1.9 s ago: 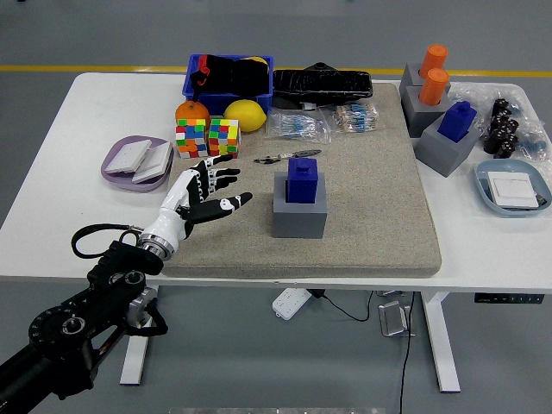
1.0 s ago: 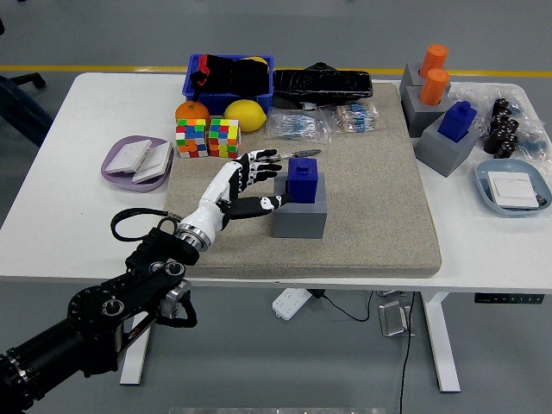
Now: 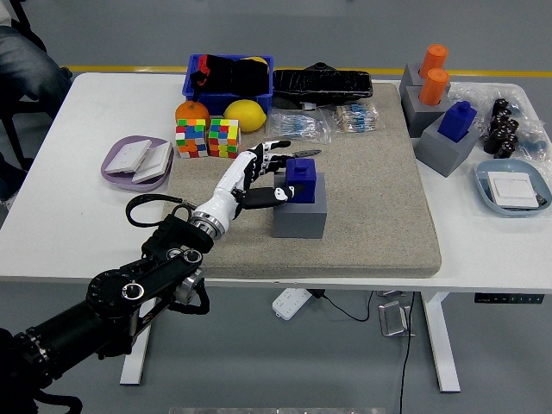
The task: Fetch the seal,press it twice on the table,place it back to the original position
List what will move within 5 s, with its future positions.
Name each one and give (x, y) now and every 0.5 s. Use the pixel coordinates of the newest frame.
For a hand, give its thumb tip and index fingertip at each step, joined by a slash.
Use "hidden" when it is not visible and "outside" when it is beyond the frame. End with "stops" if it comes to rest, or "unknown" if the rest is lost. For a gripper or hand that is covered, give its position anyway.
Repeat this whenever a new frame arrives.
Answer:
blue block seal: (301, 181) (302, 181) (309, 185) (308, 184) (308, 185) (311, 187) (310, 183) (311, 186) stops
black and white robot hand: (302, 187)/(290, 143) (304, 187)/(293, 147) (311, 189)/(302, 148) (309, 185)/(298, 145) (308, 188)/(297, 148) (311, 194)/(300, 150) (317, 204)/(301, 148) (316, 200)/(300, 145) (319, 196)/(303, 144) (322, 197)/(310, 148) (320, 194)/(310, 149)

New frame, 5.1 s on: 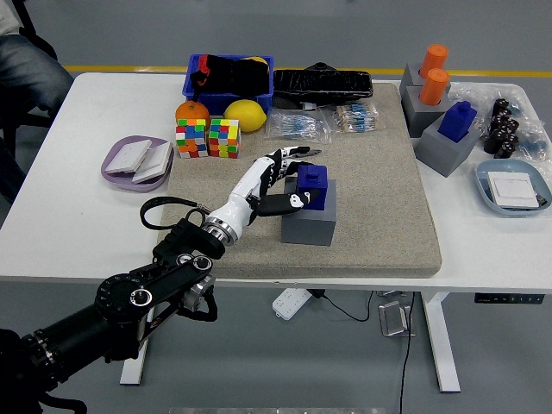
blue block seal: (311, 188) (310, 187) (311, 184) (303, 167) (259, 144) (208, 161) (195, 183) (191, 196) (195, 193) (229, 160) (285, 164)
black and white robot hand: (318, 192)/(309, 149) (317, 189)/(308, 150) (317, 185)/(309, 146) (309, 167)/(299, 128) (265, 144)/(251, 106) (212, 160)/(196, 126) (199, 179)/(181, 150) (196, 192)/(178, 164) (198, 190)/(180, 161) (232, 159)/(216, 125) (290, 164)/(280, 125)

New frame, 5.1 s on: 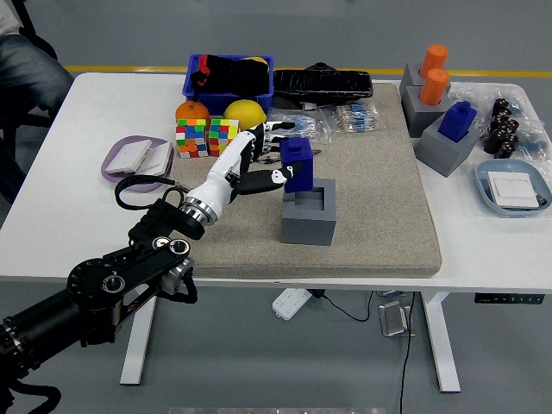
blue block seal: (297, 165) (309, 178) (313, 177) (316, 179) (313, 179) (311, 179) (311, 181) (314, 182) (317, 186) (316, 184) (313, 182)
black and white robot hand: (301, 165)/(293, 125) (313, 179)/(307, 141) (317, 177)/(312, 139) (321, 179)/(315, 141) (318, 178)/(312, 141) (315, 180)/(311, 144) (315, 183)/(312, 147) (318, 185)/(317, 148) (321, 189)/(322, 153) (320, 187)/(324, 150) (318, 185)/(322, 148)

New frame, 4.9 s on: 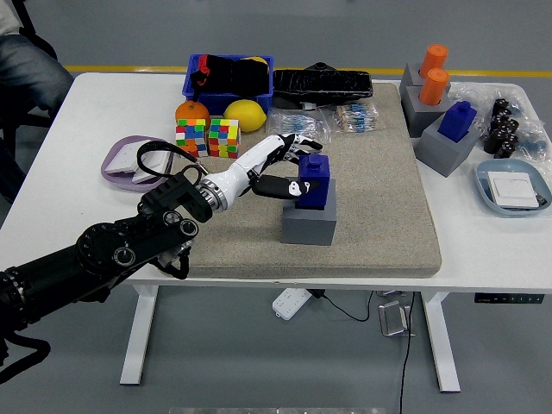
black and white robot hand: (318, 184)/(322, 148) (317, 188)/(322, 152) (318, 190)/(322, 153) (316, 192)/(320, 156) (315, 193)/(317, 159) (311, 206)/(317, 154) (312, 206)/(310, 142) (288, 160)/(269, 111) (212, 138)/(185, 100) (156, 133)/(120, 103) (145, 136)/(108, 105)

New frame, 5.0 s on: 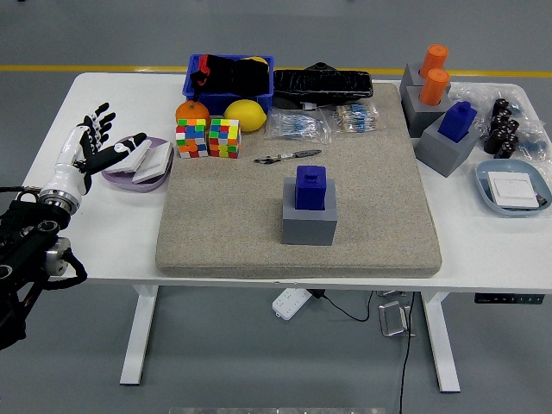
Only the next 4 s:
black and white robot hand: (145, 136)/(108, 105) (142, 132)/(106, 101) (137, 126)/(102, 95) stops

